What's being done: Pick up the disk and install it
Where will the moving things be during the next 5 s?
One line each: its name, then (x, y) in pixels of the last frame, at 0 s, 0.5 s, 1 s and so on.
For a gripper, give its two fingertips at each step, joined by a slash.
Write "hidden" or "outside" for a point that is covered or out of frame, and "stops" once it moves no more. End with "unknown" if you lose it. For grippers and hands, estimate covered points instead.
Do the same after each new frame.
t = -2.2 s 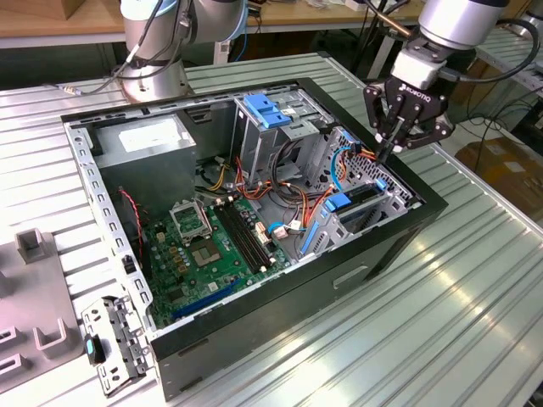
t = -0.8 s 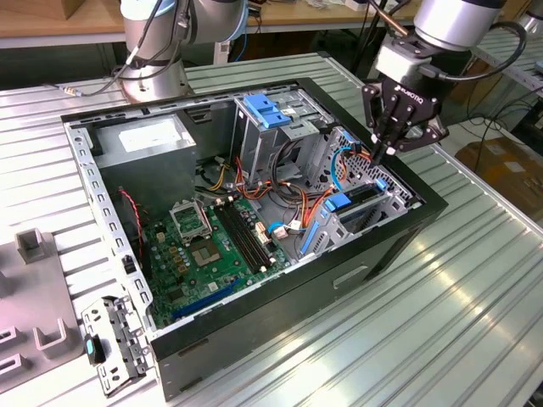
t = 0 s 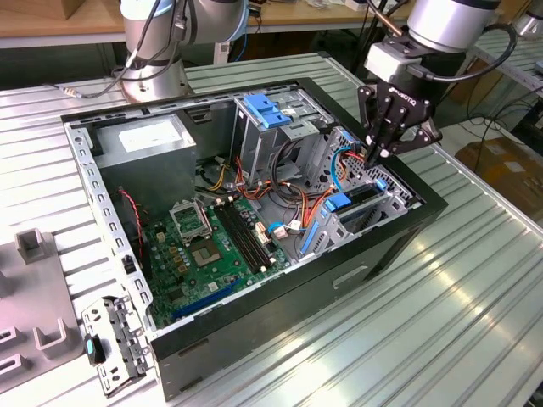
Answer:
multicolored SATA power cable: (356, 159) (355, 160) (354, 162) (353, 164) (352, 165) (352, 165) (353, 166) stops
gripper: (371, 159)/(374, 162) (370, 162)/(373, 164) (368, 166)/(371, 168) (368, 168)/(371, 171) (367, 168)/(370, 171) (367, 168)/(370, 171) (368, 171)/(371, 174) (369, 174)/(373, 177) stops

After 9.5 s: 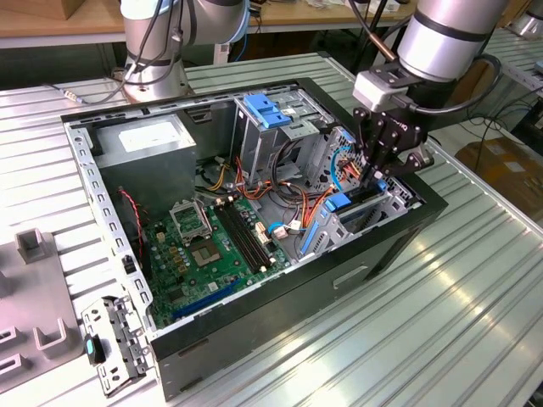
gripper: (366, 179)/(369, 181) (365, 180)/(368, 183) (365, 181)/(367, 183) (366, 174)/(372, 180) (369, 176)/(369, 176) (369, 176)/(370, 176) (370, 175)/(370, 176) (370, 175)/(370, 175) (368, 176)/(368, 176) (365, 177)/(365, 177) (369, 167)/(370, 167)

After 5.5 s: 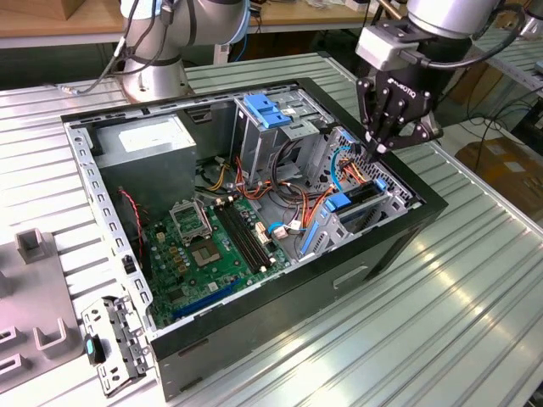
gripper: (371, 157)/(371, 157) (366, 151)/(366, 152) (362, 147)/(362, 148) (357, 143)/(358, 143) (356, 141)/(356, 141) (358, 141)/(358, 141) (358, 140)/(359, 141) (356, 142)/(357, 143) (349, 142)/(363, 150) (348, 145)/(362, 154) (354, 152)/(359, 155)

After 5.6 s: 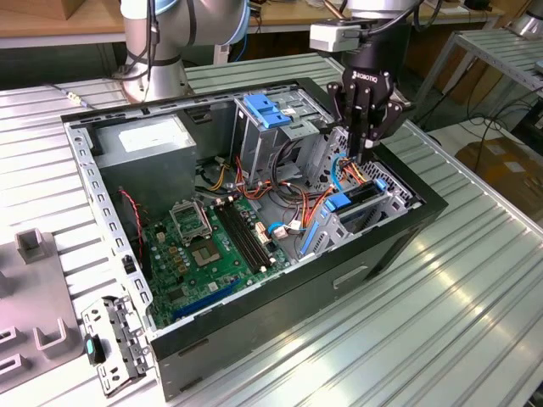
gripper: (356, 155)/(363, 159) (358, 159)/(363, 161) (355, 160)/(358, 162) (351, 162)/(354, 164) (350, 163)/(353, 165) (350, 163)/(353, 165) (350, 163)/(353, 165) (352, 166)/(355, 168) (355, 170)/(358, 172) stops

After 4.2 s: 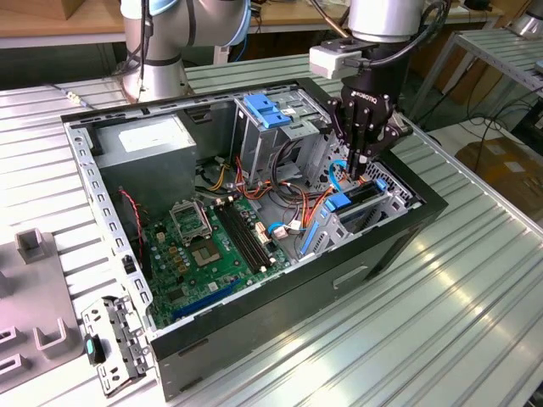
gripper: (355, 170)/(358, 172) (355, 172)/(358, 174) (357, 174)/(360, 176) (358, 177)/(361, 179) (359, 179)/(362, 182) (360, 180)/(363, 183) (358, 179)/(361, 182) (358, 181)/(361, 184) stops

